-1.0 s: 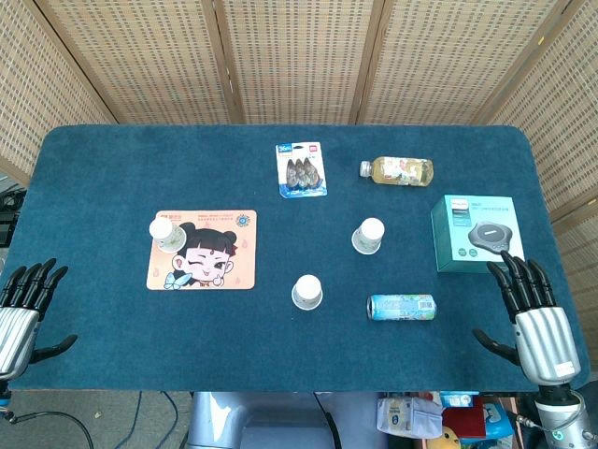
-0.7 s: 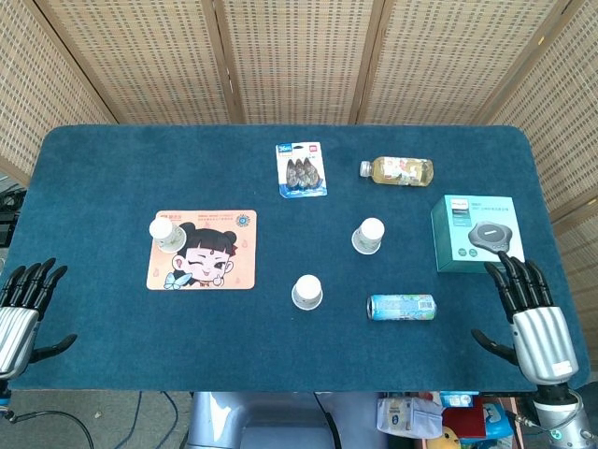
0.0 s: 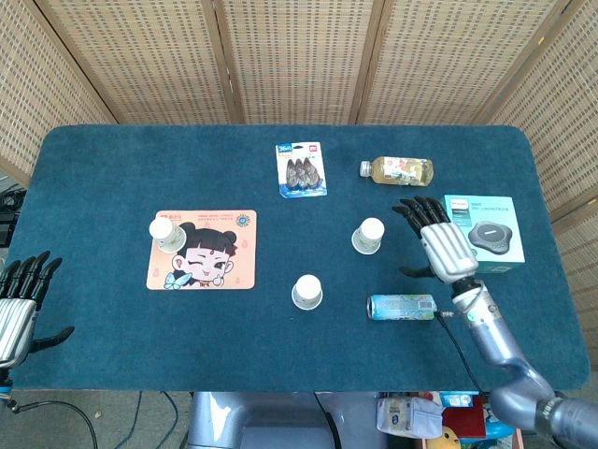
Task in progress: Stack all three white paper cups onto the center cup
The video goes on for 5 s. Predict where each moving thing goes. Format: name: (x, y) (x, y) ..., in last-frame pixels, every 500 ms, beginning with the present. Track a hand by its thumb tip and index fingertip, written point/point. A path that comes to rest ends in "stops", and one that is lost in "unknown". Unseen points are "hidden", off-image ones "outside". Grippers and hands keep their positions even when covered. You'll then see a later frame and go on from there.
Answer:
white paper cup: (368, 236) (368, 236) (368, 236) (366, 235) (356, 239) (325, 268) (306, 286) (303, 286) (303, 288) stops
left robot hand: (74, 328)/(62, 259) (70, 322)/(54, 253) (68, 321)/(52, 252) (69, 319)/(52, 250) (71, 320)/(56, 251) (74, 323)/(63, 254) (73, 323)/(60, 253) (72, 322)/(59, 253) (72, 322)/(59, 253) (72, 321)/(58, 252) (79, 309)/(68, 240)
right robot hand: (400, 268)/(392, 208) (376, 261)/(367, 210) (370, 249)/(363, 210) (368, 243)/(366, 214) (360, 248)/(355, 220) (334, 281)/(322, 251) (314, 299)/(299, 271) (311, 298)/(295, 271) (311, 303)/(291, 273) (324, 308)/(296, 265) (365, 310)/(338, 252)

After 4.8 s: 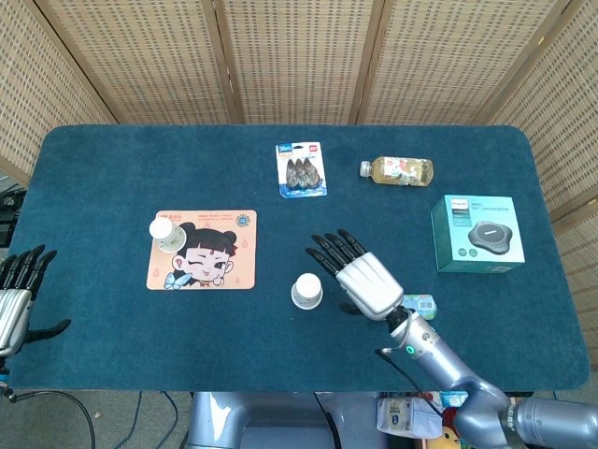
white paper cup: (167, 235) (167, 235) (167, 235) (167, 235) (168, 234) (169, 233) (201, 244) (252, 267) (293, 285) (303, 283) (307, 286)
left robot hand: (71, 320)/(56, 251) (91, 293)/(85, 225) (114, 268)/(116, 203) (145, 254)/(151, 199) (162, 246)/(168, 205) (167, 242)/(170, 210) (197, 256)/(203, 224) (244, 280)/(258, 247) (284, 297)/(303, 266) (294, 293)/(318, 262) (291, 287)/(322, 245)
right robot hand: (341, 306)/(306, 250) (401, 315)/(386, 254) (450, 321)/(452, 257) (452, 317)/(453, 252) (454, 314)/(454, 248) (454, 313)/(456, 247) (455, 313)/(458, 246) (457, 312)/(461, 245) (459, 311)/(465, 244) stops

